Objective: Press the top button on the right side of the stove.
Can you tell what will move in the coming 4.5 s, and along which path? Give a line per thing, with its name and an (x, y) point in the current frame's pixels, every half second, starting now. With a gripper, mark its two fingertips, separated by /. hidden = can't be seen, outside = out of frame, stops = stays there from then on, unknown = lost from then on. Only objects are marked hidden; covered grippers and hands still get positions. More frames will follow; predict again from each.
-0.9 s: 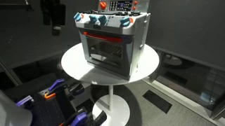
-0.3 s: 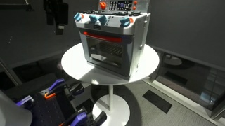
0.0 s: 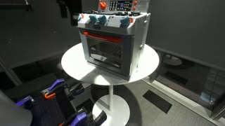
black robot gripper: (64, 18)/(75, 26) (89, 4)/(101, 7) outside outside (133, 3)/(146, 2) (134, 3)/(146, 3) (136, 4)/(147, 4) (135, 3)/(147, 3) (131, 1)/(144, 1) outside

